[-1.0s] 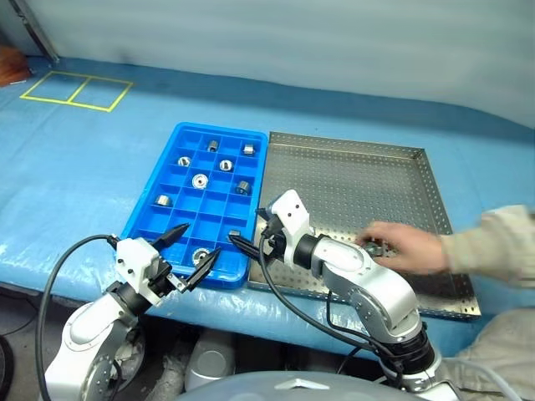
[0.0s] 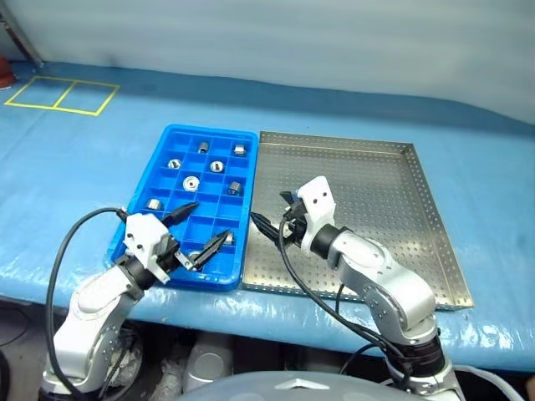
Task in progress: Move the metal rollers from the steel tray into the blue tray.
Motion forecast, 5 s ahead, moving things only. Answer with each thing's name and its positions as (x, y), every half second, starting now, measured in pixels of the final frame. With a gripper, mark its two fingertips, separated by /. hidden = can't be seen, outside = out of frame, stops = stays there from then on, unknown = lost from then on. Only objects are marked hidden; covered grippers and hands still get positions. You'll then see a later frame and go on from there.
shiny metal roller: hidden (279, 232) (268, 229) (264, 224) (239, 197) (189, 184) (164, 206) (164, 218) (163, 230) (149, 242) (134, 254)
small metal roller: hidden hidden (330, 232) (326, 230) (325, 230) hidden (353, 243) (355, 244) (351, 242) (337, 236) (323, 230)
left gripper: (200, 203)/(229, 231) (243, 181)/(266, 211) (272, 205)/(284, 234) (263, 216)/(274, 235) (236, 190)/(251, 203) (182, 179)/(203, 185) (156, 202)/(178, 207) (156, 215)/(177, 220) (173, 215)/(201, 223) (223, 208)/(251, 220) (273, 200)/(301, 217)
right gripper: (251, 213)/(281, 193) (284, 221)/(321, 208) (302, 234)/(342, 225) (300, 237)/(340, 228) (283, 231)/(322, 218) (256, 230)/(291, 210) (244, 236)/(275, 211) (241, 239)/(270, 213) (247, 242)/(277, 217) (270, 245)/(304, 225) (293, 248)/(331, 233)

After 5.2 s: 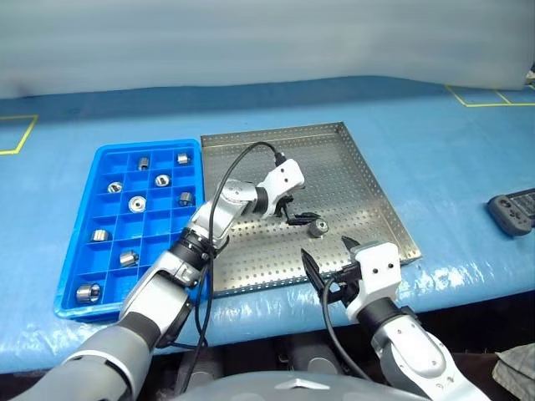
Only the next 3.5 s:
shiny metal roller: (129, 258) (124, 262) (127, 260) (133, 255) hidden hidden hidden (160, 238)
small metal roller: (318, 227) (313, 225) (305, 209) (274, 185) (218, 191) (193, 197) (193, 206) (193, 212)
left gripper: (293, 197)/(321, 216) (307, 212)/(323, 229) (305, 199)/(314, 214) (272, 175)/(283, 189) (211, 186)/(228, 193) (184, 193)/(204, 198) (181, 180)/(209, 188) (183, 165)/(217, 177)
right gripper: (302, 249)/(342, 236) (300, 246)/(341, 234) (292, 239)/(332, 226) (273, 232)/(310, 213) (250, 233)/(283, 208) (240, 234)/(271, 207) (243, 232)/(275, 206) (252, 227)/(283, 202)

